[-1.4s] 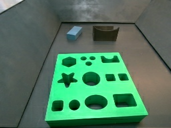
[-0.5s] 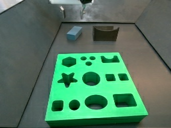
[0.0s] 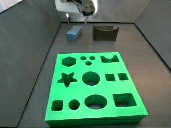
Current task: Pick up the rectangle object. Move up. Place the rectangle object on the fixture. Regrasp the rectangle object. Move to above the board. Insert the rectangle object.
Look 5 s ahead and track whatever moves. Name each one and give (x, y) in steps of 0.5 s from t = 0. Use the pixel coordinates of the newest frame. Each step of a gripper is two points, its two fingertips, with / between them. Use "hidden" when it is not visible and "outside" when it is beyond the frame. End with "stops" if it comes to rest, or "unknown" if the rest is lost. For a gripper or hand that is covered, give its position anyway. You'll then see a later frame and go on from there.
blue rectangular block: (75, 33) (75, 33) (75, 33) (75, 33) (75, 32) (75, 24) (75, 17) (74, 6) (77, 2) (84, 3) (93, 4)
gripper: (85, 27)/(71, 25) (84, 33)/(71, 31) (81, 35)/(75, 34) (80, 34)/(74, 33) (80, 34)/(74, 33) (81, 27)/(75, 26) (81, 18)/(75, 18) (81, 8)/(74, 8) (82, 3)/(74, 3) (90, 6)/(82, 6) (99, 9)/(90, 8)

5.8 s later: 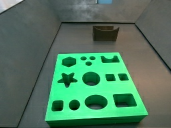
blue rectangular block: (104, 0) (105, 0) (106, 0) (106, 11) (106, 22) (106, 27) (105, 29) stops
gripper: (108, 3)/(100, 4) (110, 2)/(102, 2) (111, 4)/(103, 3) (109, 18)/(102, 18) (108, 29)/(102, 29) (112, 31)/(99, 31) (115, 24)/(99, 23) (117, 12)/(100, 12) (121, 2)/outside (123, 2)/outside (122, 1)/outside

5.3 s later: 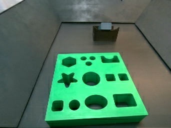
blue rectangular block: (105, 29) (105, 29) (105, 29) (105, 29) (105, 29) hidden hidden hidden (107, 20) (107, 10) (105, 2)
gripper: (121, 1)/outside outside outside outside (115, 14)/(98, 13) (113, 24)/(97, 24) (113, 28)/(98, 29) (109, 28)/(102, 28) (110, 20)/(103, 20) (112, 7)/(103, 7) outside

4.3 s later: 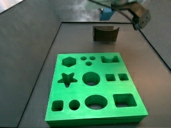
blue rectangular block: (108, 13) (106, 5) (105, 0) hidden hidden (86, 0) (87, 0) (91, 4) (94, 13) (100, 29) (110, 43)
gripper: (111, 12)/(103, 13) outside outside outside outside outside outside outside outside (109, 21)/(87, 22) (120, 44)/(100, 48)

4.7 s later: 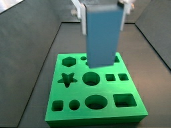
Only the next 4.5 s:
blue rectangular block: (103, 36) (114, 48) (125, 59) (135, 68) (138, 74) (136, 79) (135, 83) (134, 84) stops
gripper: (113, 31)/(92, 33) (121, 47)/(101, 51) (132, 56)/(112, 60) (143, 63)/(125, 66) (147, 69)/(129, 72) (144, 74)/(127, 78) (142, 79)/(126, 81) (141, 80)/(124, 82) stops

